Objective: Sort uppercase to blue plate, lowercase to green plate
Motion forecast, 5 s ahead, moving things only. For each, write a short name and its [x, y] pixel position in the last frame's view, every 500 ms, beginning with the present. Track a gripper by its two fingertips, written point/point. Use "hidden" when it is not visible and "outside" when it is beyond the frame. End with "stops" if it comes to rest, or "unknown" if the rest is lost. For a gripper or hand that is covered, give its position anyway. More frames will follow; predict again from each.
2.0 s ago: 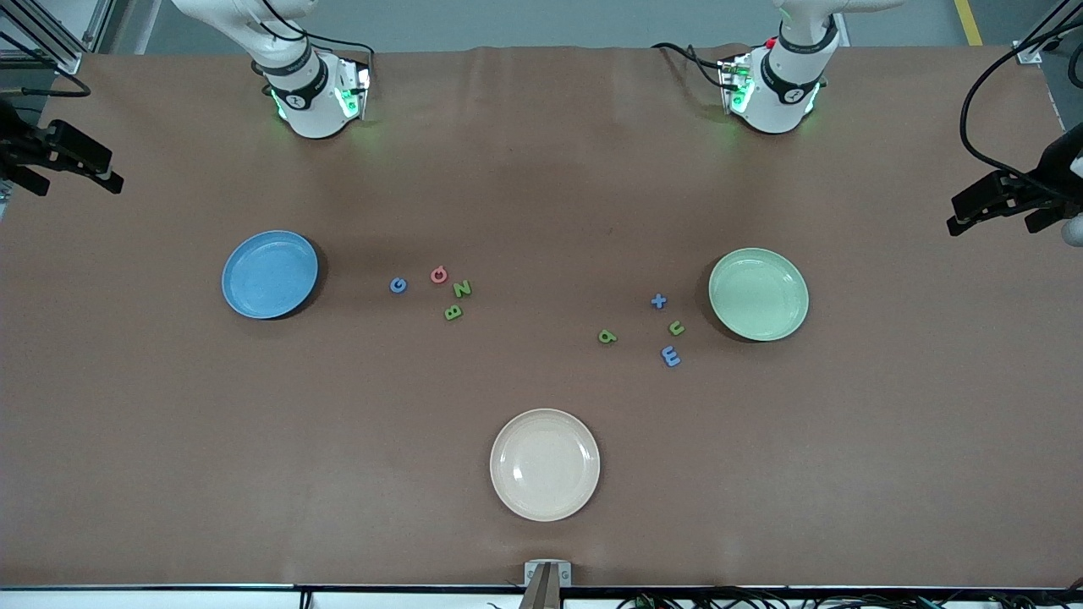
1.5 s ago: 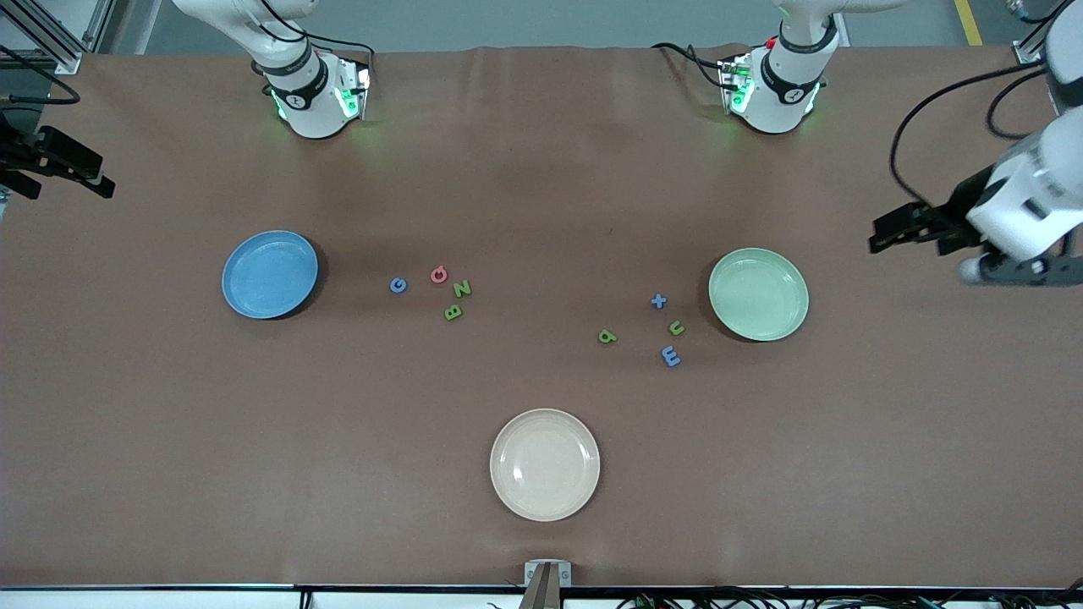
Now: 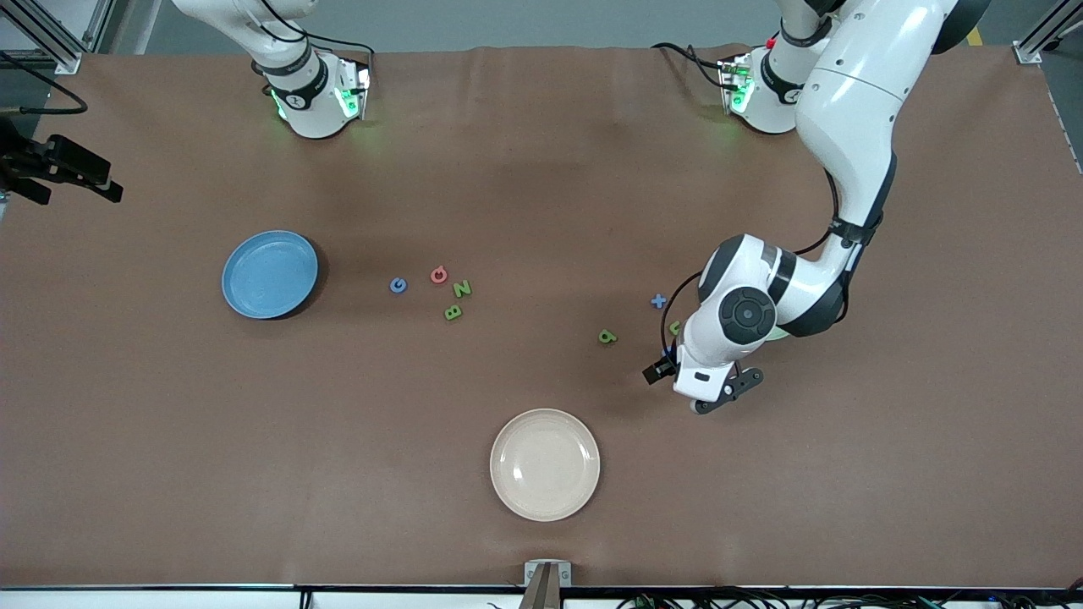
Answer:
robot's left gripper: [656, 375]/[695, 353] [655, 373]/[688, 354] [654, 373]/[681, 356] [656, 369]/[681, 354] [663, 365]/[677, 357] [665, 367]/[676, 360] [690, 349]/[702, 343] [725, 311]/[738, 306] [727, 299]/[739, 296] [728, 296]/[746, 292] [710, 308]/[749, 299]
robot's right gripper: [52, 199]/[119, 196] [47, 199]/[115, 197] [55, 199]/[124, 196] [56, 199]/[125, 195] [55, 199]/[125, 196] [67, 215]/[135, 212] [99, 263]/[161, 261] [214, 287]/[267, 289] [323, 284]/[369, 290] [346, 287]/[387, 293] [371, 288]/[409, 294]

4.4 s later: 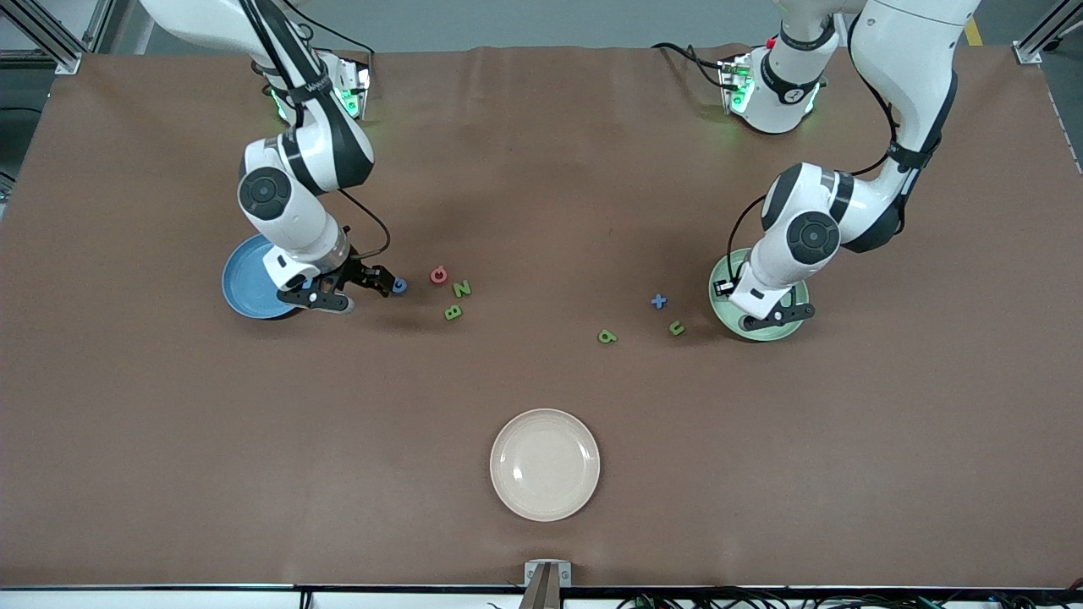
blue letter G: [398, 284] [398, 284] [398, 284] [398, 284] [398, 284] [389, 283] [353, 281] [291, 281] [285, 283] [293, 284] hidden
robot's left gripper: [730, 295]/[744, 292] [712, 305]/[751, 296] [675, 333]/[709, 314] [658, 343]/[692, 319] [657, 340]/[688, 319] [660, 337]/[683, 321] [666, 336]/[681, 326] [672, 338]/[682, 332] [701, 320]/[713, 314] [738, 294]/[750, 289] [743, 288]/[755, 284]
robot's right gripper: [344, 287]/[385, 292] [370, 288]/[408, 294] [375, 288]/[410, 294] [383, 285]/[415, 290] [388, 286]/[413, 290] [392, 286]/[407, 289] [335, 286]/[351, 287] [265, 289]/[281, 288] [276, 283]/[292, 282] [268, 282]/[305, 280] [306, 272]/[348, 278]

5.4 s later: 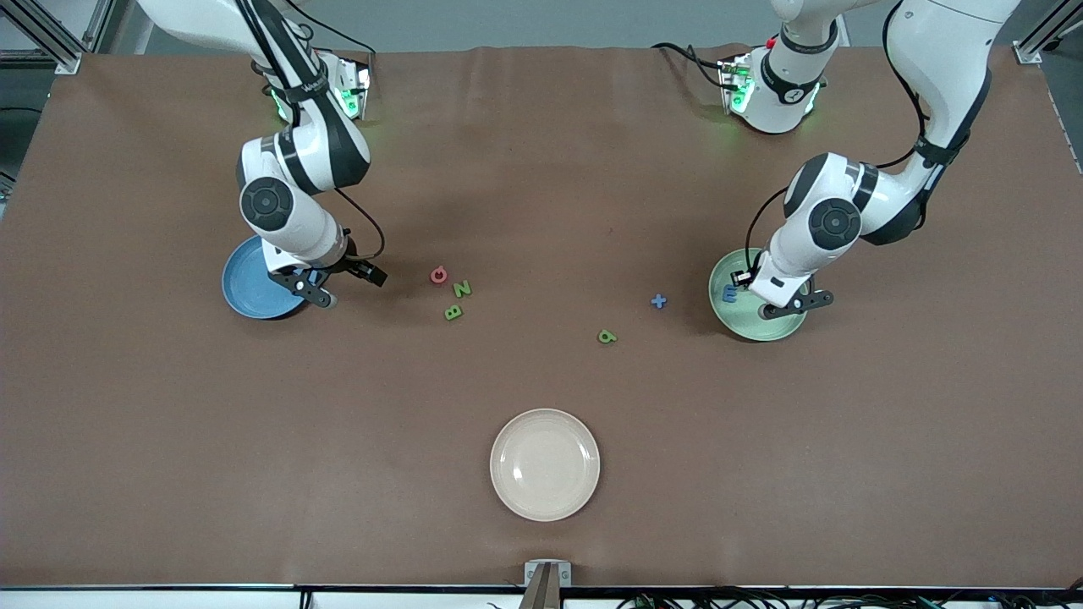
red letter Q: [438, 274] [438, 274] [438, 274] [438, 274] [438, 274] [438, 274] [438, 274] hidden hidden hidden [288, 266]
robot's left gripper: [747, 286]/[759, 283] [730, 290]/[766, 281] [696, 300]/[737, 286] [653, 301]/[687, 279] [644, 309]/[674, 284] [645, 314]/[670, 292] [650, 312]/[667, 297] [654, 309]/[663, 302] [661, 317]/[670, 309] [704, 303]/[714, 296] [765, 294]/[777, 291]
robot's right gripper: [340, 261]/[377, 280] [364, 264]/[402, 282] [406, 261]/[443, 276] [421, 267]/[448, 277] [424, 268]/[450, 277] [427, 270]/[450, 278] [432, 273]/[446, 278] [372, 280]/[387, 284] [307, 271]/[323, 272] [284, 260]/[300, 261] [266, 257]/[292, 260]

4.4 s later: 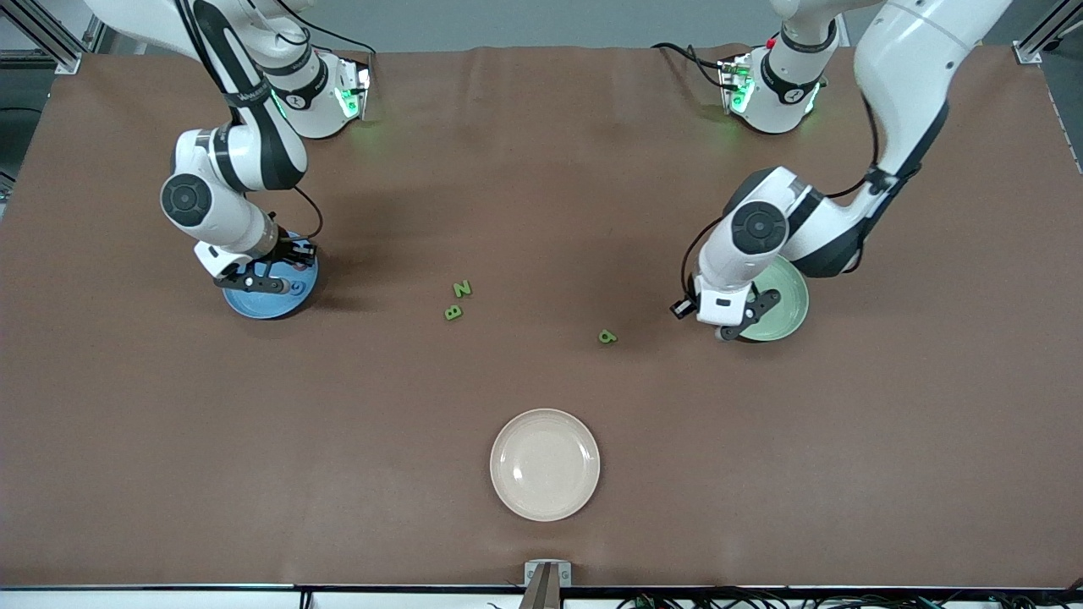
robot's left gripper: [688, 310]/[698, 303] [753, 294]/[765, 290] [772, 295]/[784, 292] [766, 294]/[780, 292] [755, 295]/[793, 290] [713, 306]/[756, 295] [643, 326]/[681, 306] [606, 338]/[642, 317] [591, 345]/[627, 326] [599, 344]/[622, 333] [603, 343]/[616, 336]
robot's right gripper: [292, 261]/[309, 262] [269, 258]/[289, 260] [258, 257]/[300, 261] [325, 259]/[367, 268] [389, 262]/[430, 274] [436, 266]/[479, 270] [443, 281]/[484, 272] [444, 289]/[482, 277] [446, 293]/[476, 283] [453, 295]/[468, 290] [402, 301]/[417, 297]

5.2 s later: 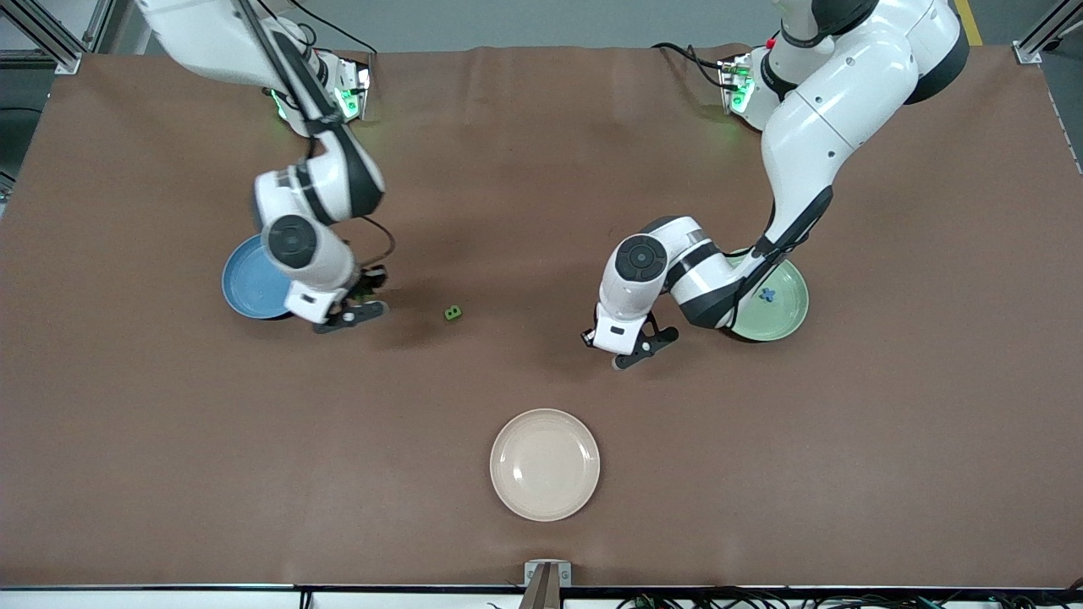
robot's left gripper: [604, 343]/[615, 337] [616, 352]/[626, 346] [676, 317]/[687, 311] [734, 292]/[746, 288] [730, 287]/[742, 284] [729, 291]/[741, 289] [726, 293]/[744, 289] [718, 303]/[760, 293] [730, 311]/[773, 298] [733, 311]/[775, 299] [760, 293]/[805, 291]
robot's right gripper: [360, 296]/[376, 291] [279, 267]/[294, 260] [249, 267]/[263, 260] [237, 272]/[269, 256] [245, 275]/[287, 264] [253, 262]/[296, 269] [275, 260]/[319, 274] [372, 262]/[412, 285] [417, 276]/[451, 303] [430, 288]/[456, 317] [437, 294]/[459, 321]

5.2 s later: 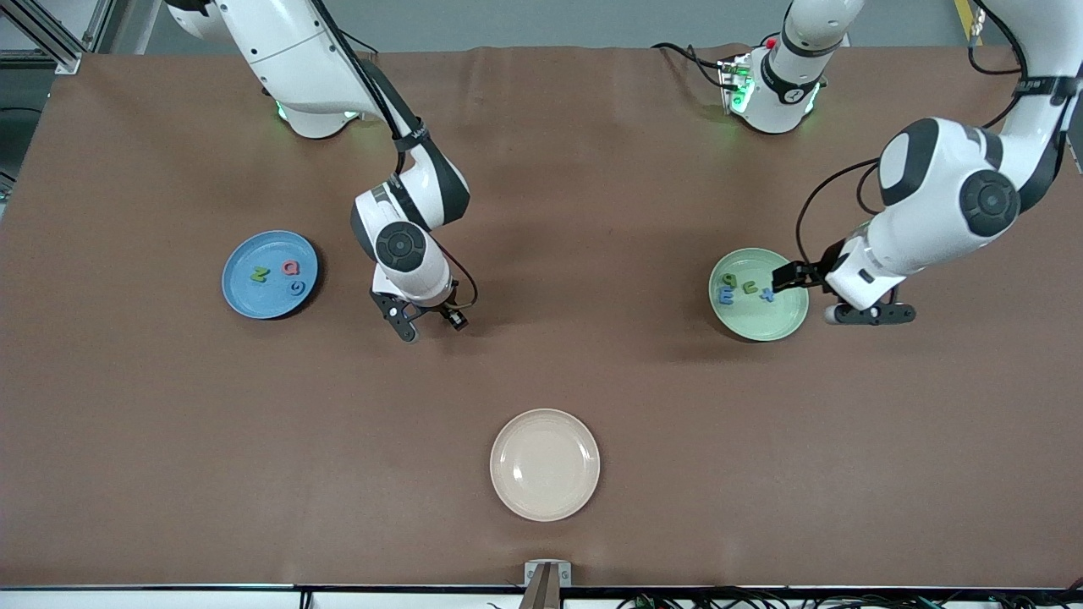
robot's left gripper: [779, 289]/[826, 289] [850, 299]/[901, 296] [922, 275]/[984, 270] [958, 253]/[1026, 248] [966, 248]/[1035, 243] [961, 249]/[1029, 244] [950, 248]/[1019, 244] [941, 245]/[1010, 242] [947, 244]/[1016, 240] stops
robot's right gripper: [440, 297]/[459, 321] [450, 298]/[465, 319] [450, 300]/[464, 319] [449, 302]/[462, 319] [445, 305]/[453, 314] [396, 298]/[406, 306] [323, 276]/[334, 283] [255, 280]/[267, 284] [253, 290]/[265, 293] [247, 287]/[274, 295] [229, 280]/[272, 292]

